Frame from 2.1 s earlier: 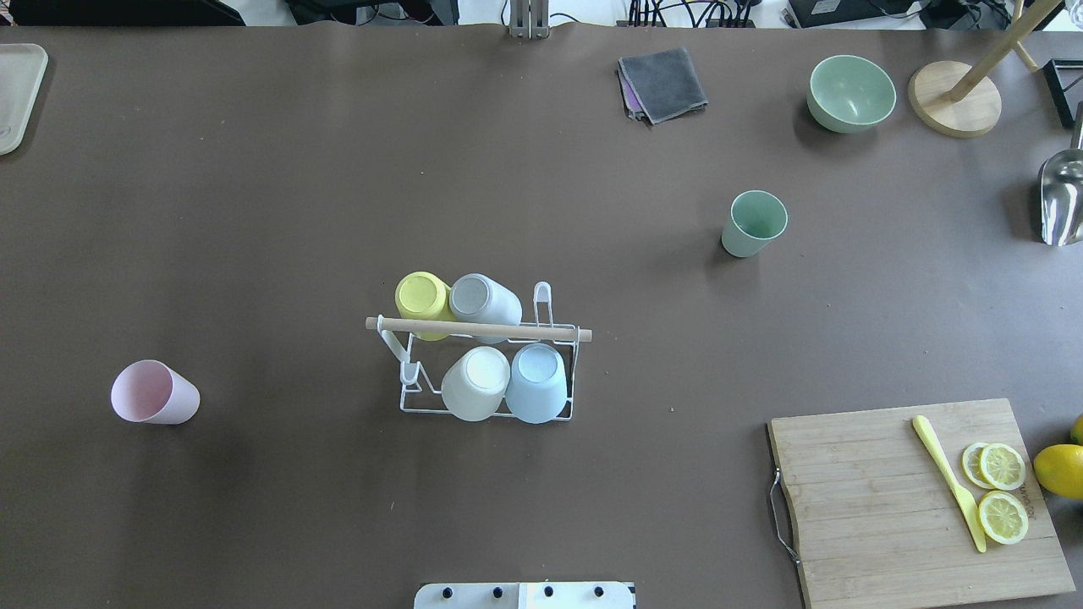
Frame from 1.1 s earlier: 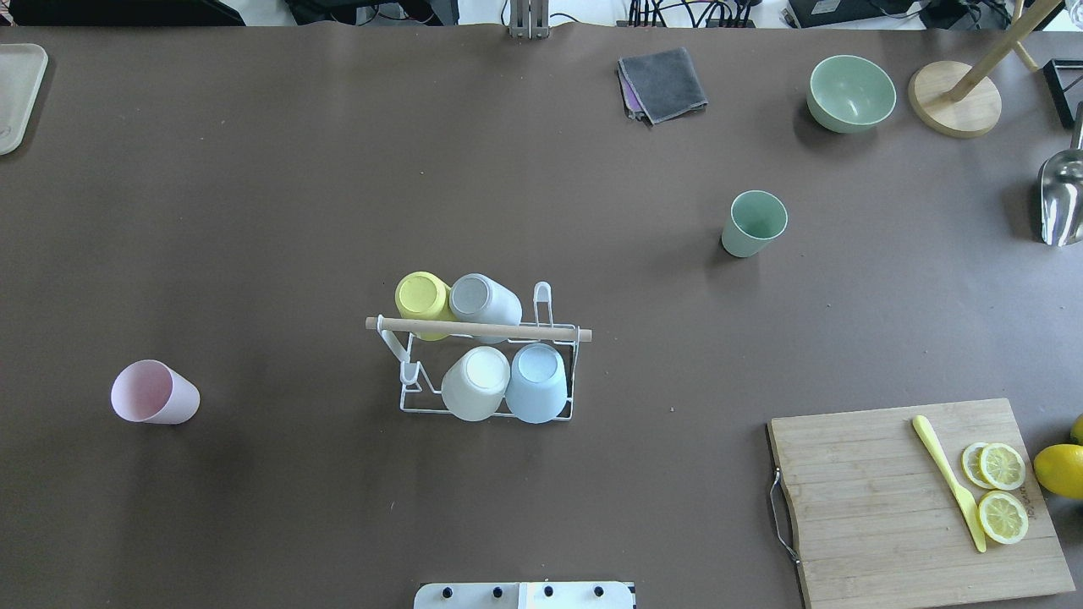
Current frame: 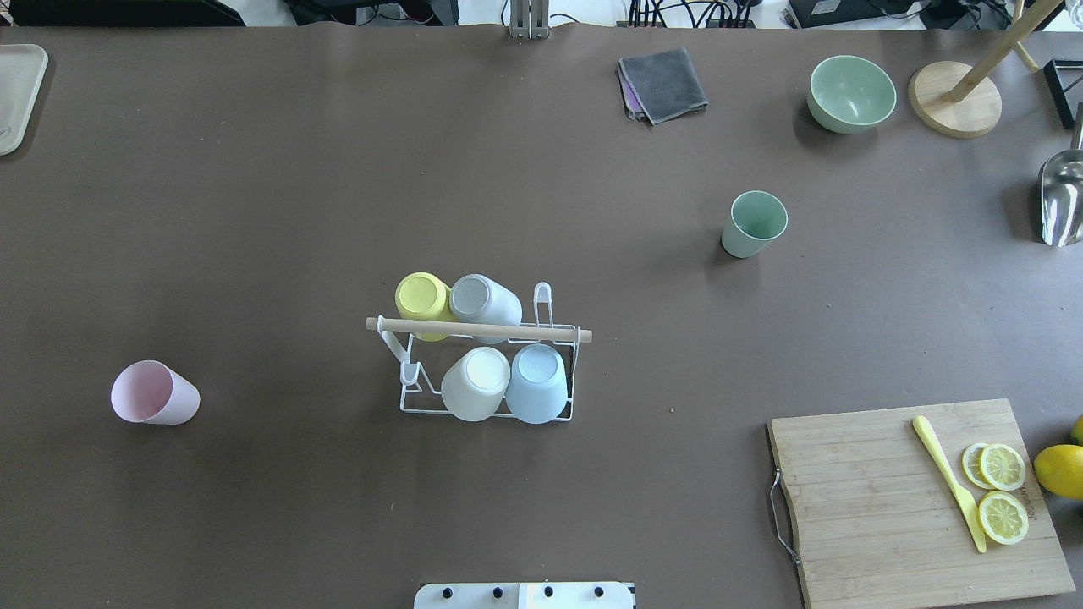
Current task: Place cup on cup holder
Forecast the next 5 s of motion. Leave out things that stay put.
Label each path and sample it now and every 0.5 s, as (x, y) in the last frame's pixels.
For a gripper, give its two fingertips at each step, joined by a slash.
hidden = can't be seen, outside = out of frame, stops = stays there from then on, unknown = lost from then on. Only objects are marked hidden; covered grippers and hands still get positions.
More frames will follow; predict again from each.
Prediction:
robot's left gripper: outside outside outside/(3, 196) outside/(33, 211) (15, 207)/(90, 229) (67, 216)/(133, 241) (113, 240)/(170, 271) (126, 257)/(178, 291) (152, 295)/(197, 330) (149, 313)/(195, 349) (151, 330)/(195, 367)
robot's right gripper: outside outside outside (1039, 167)/outside (930, 171)/(992, 156) (858, 156)/(918, 141) (803, 120)/(862, 106) (768, 95)/(827, 83) (749, 98)/(806, 85) (726, 115)/(782, 102) (707, 146)/(762, 133)

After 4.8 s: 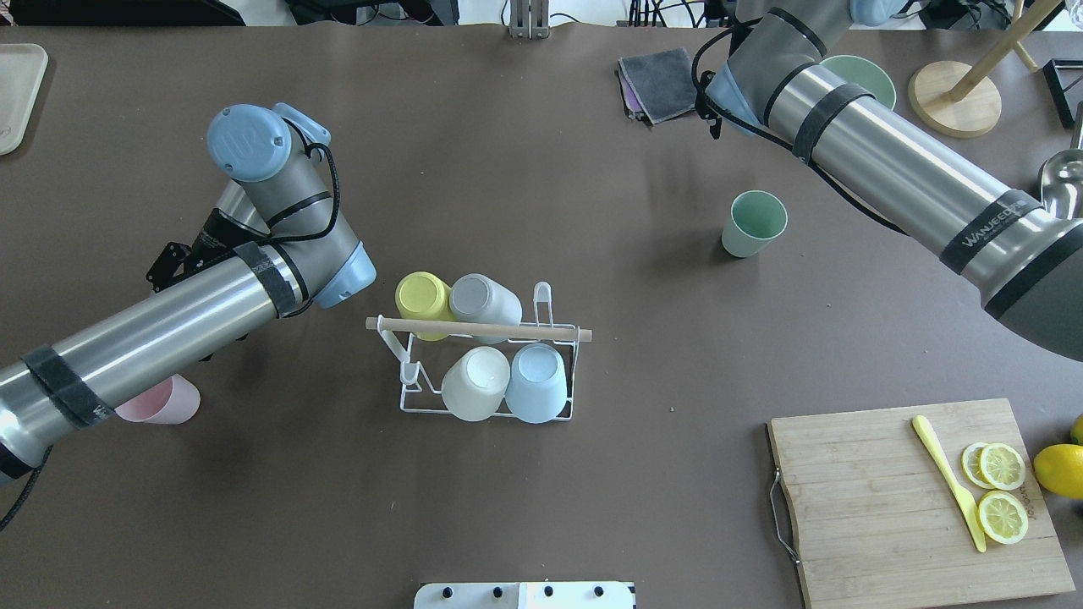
pink cup: (156, 392) (156, 392) (156, 392) (156, 392) (156, 392) (155, 392) (154, 385) (153, 328) (159, 269) (199, 198) (229, 158)
robot's left gripper: (152, 322)/(197, 358) (145, 344)/(190, 380) (144, 354)/(191, 389) (135, 365)/(181, 399) (126, 379)/(171, 415) (122, 384)/(167, 419) (118, 388)/(158, 419) (115, 362)/(149, 388) (123, 261)/(151, 289) (167, 193)/(188, 230) (215, 148)/(231, 195)
robot's right gripper: (717, 136)/(772, 122) (698, 163)/(753, 152) (702, 194)/(756, 181) (712, 212)/(763, 195) (720, 220)/(771, 201) (718, 226)/(769, 209) (716, 236)/(767, 220) (719, 240)/(771, 224) (718, 244)/(770, 228) (726, 249)/(767, 236) (732, 236)/(770, 225)

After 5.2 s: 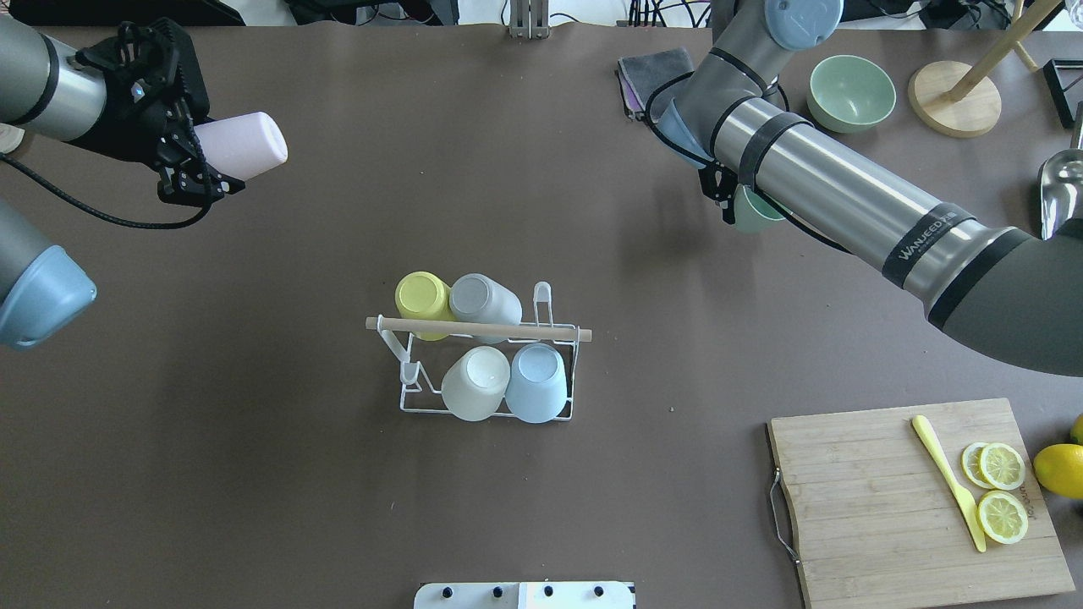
pink cup: (239, 147) (271, 159) (311, 189) (305, 211) (299, 234) (329, 296) (351, 326) (364, 337) (381, 355) stops
mint green cup: (760, 198) (751, 152) (727, 109) (707, 74) (687, 39) (669, 49) (634, 81) (590, 117) (559, 181) (525, 213) (503, 248)
robot's left gripper: (225, 137)/(239, 187) (272, 143)/(282, 199) (314, 172)/(326, 234) (306, 161)/(332, 224) (298, 198)/(336, 254) (332, 280)/(371, 334) (355, 296)/(395, 347) (363, 310)/(404, 360) (381, 329)/(420, 379) stops
robot's right gripper: (732, 224)/(770, 213) (721, 176)/(760, 165) (685, 130)/(724, 118) (667, 98)/(705, 85) (642, 33)/(682, 24) (628, 39)/(666, 28) (607, 43)/(640, 34) (555, 109)/(581, 94) (535, 175)/(552, 152) (495, 208)/(512, 180) (472, 244)/(490, 215)

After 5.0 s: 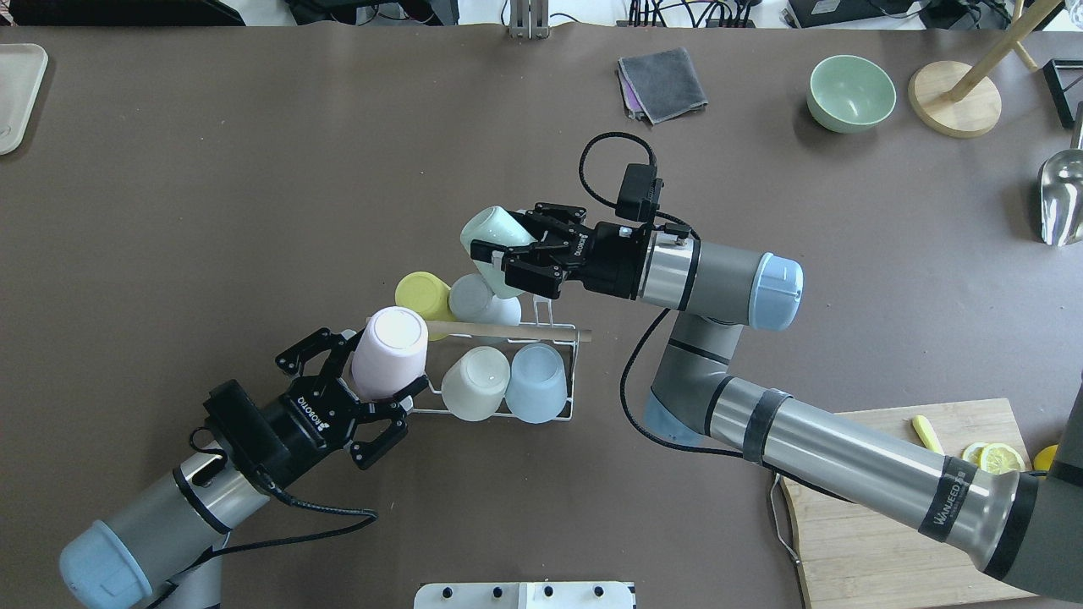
pink cup: (389, 354) (400, 371) (411, 387) stops
mint green cup: (501, 250) (510, 263) (520, 275) (530, 264) (535, 268) (538, 275) (545, 308) stops
robot's left gripper: (384, 328)/(425, 377) (388, 328)/(429, 376) (387, 327)/(431, 380) (374, 318)/(424, 377) (299, 241)/(358, 300) (233, 140)/(294, 194) (127, 121)/(188, 164) (7, 144)/(73, 169) outside outside outside
robot's right gripper: (472, 246)/(490, 217) (481, 271)/(497, 241) (492, 270)/(508, 240) (502, 255)/(518, 226) (510, 265)/(524, 236) (511, 271)/(526, 239) (516, 274)/(536, 233) (530, 199)/(556, 162) (538, 89)/(583, 64) (607, 42)/(669, 28) (733, 85)/(813, 61)

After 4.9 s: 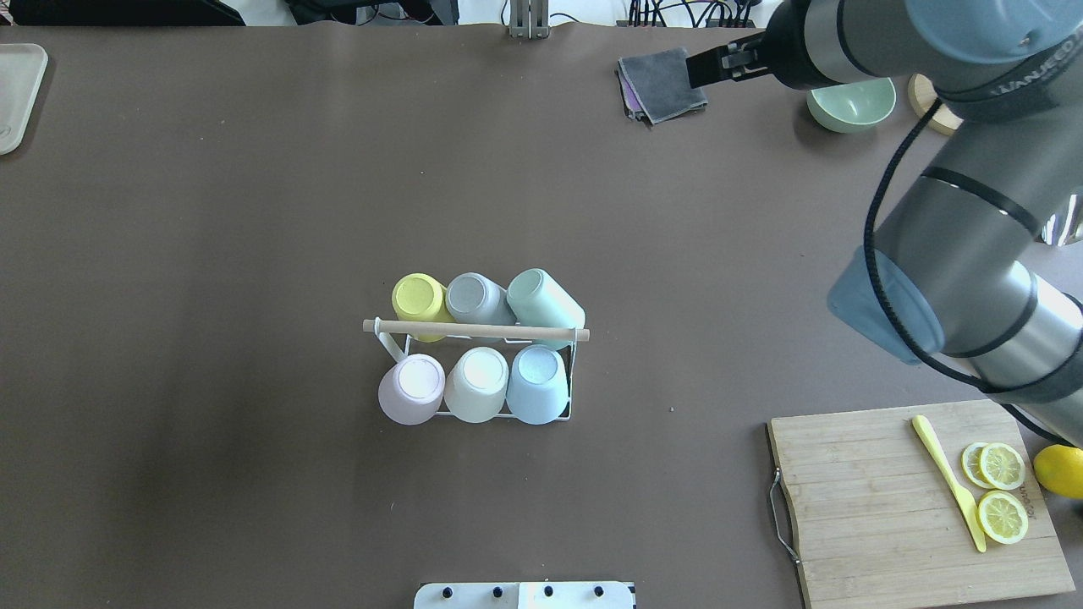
robot's right gripper: (698, 71)/(776, 52) (880, 118)/(963, 83) (1006, 156)/outside outside outside outside outside stops

